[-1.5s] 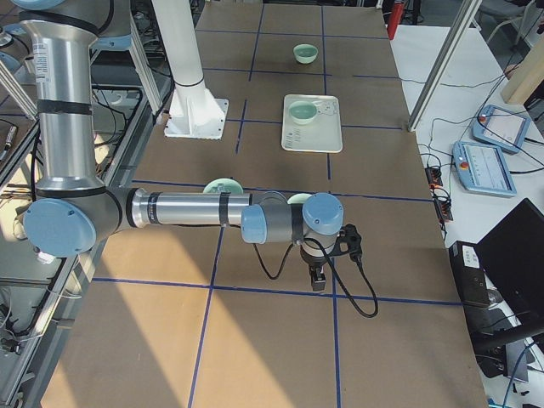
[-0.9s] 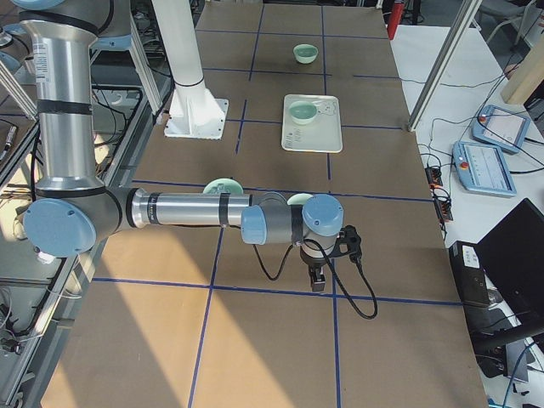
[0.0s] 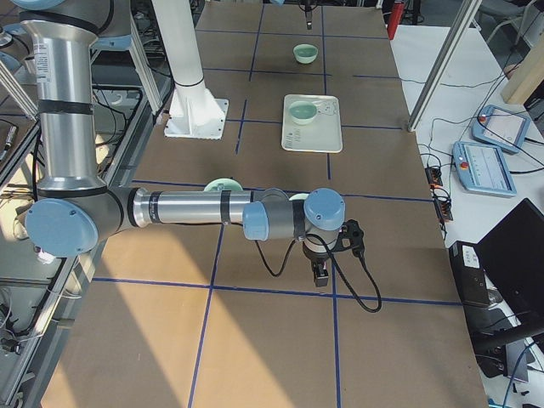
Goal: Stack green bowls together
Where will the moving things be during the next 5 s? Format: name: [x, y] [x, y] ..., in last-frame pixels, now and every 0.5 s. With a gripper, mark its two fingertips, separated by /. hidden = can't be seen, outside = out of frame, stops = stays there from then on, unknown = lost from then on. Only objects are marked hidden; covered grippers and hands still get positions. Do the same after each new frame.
green bowl: [305, 54] [305, 54] [305, 54] [305, 53] [306, 52] [307, 50] [310, 51] [315, 54] [321, 57] [317, 69] [313, 83]
left gripper: [309, 30]/[309, 27] [307, 38]/[306, 35] [305, 45]/[304, 42] [304, 50]/[302, 47] [304, 48]/[303, 45] [304, 46]/[303, 43] [307, 47]/[306, 45] [311, 50]/[309, 48] [315, 54]/[313, 51] [311, 66]/[310, 63] [307, 79]/[305, 76]
right gripper: [321, 286]/[320, 280] [321, 286]/[320, 279] [321, 285]/[320, 278] [322, 281]/[321, 274] [323, 270]/[322, 262] [324, 258]/[323, 250] [320, 250]/[319, 241] [313, 245]/[312, 234] [305, 240]/[305, 227] [307, 234]/[307, 222] [310, 227]/[310, 218]

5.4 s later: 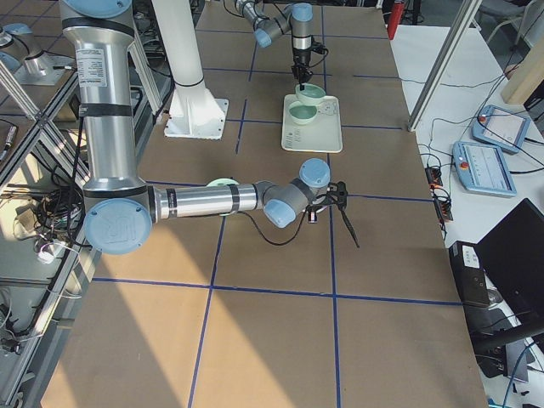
green bowl: [309, 94] [307, 101] [304, 107] hidden hidden hidden [303, 110] stops
green bowl: [310, 197] hidden hidden hidden hidden [322, 111] [313, 100] [309, 103] [305, 105] stops
left gripper: [303, 90]/[301, 88] [302, 93]/[297, 89] [302, 96]/[294, 91] [307, 86]/[298, 81] [317, 68]/[309, 61] [325, 50]/[318, 43] [327, 38]/[322, 31] [328, 35]/[323, 28] [329, 31]/[324, 24] outside outside
right gripper: [313, 221]/[312, 214] [317, 216]/[316, 210] [321, 211]/[320, 205] [324, 190]/[323, 185] [327, 156]/[326, 151] [323, 128]/[322, 123] [312, 114]/[312, 110] [309, 115]/[309, 110] [306, 116]/[306, 110] [308, 134]/[306, 129] [312, 165]/[309, 161]

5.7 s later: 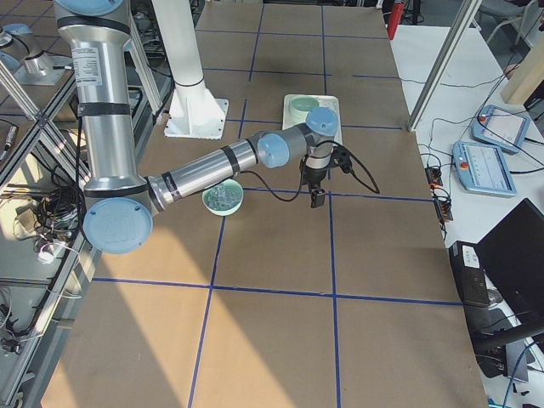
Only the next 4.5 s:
right gripper: [319, 207]/[313, 205] [321, 255]/[315, 251] [320, 289]/[314, 284] [314, 300]/[310, 294] [307, 309]/[305, 303] [302, 309]/[301, 303] stops

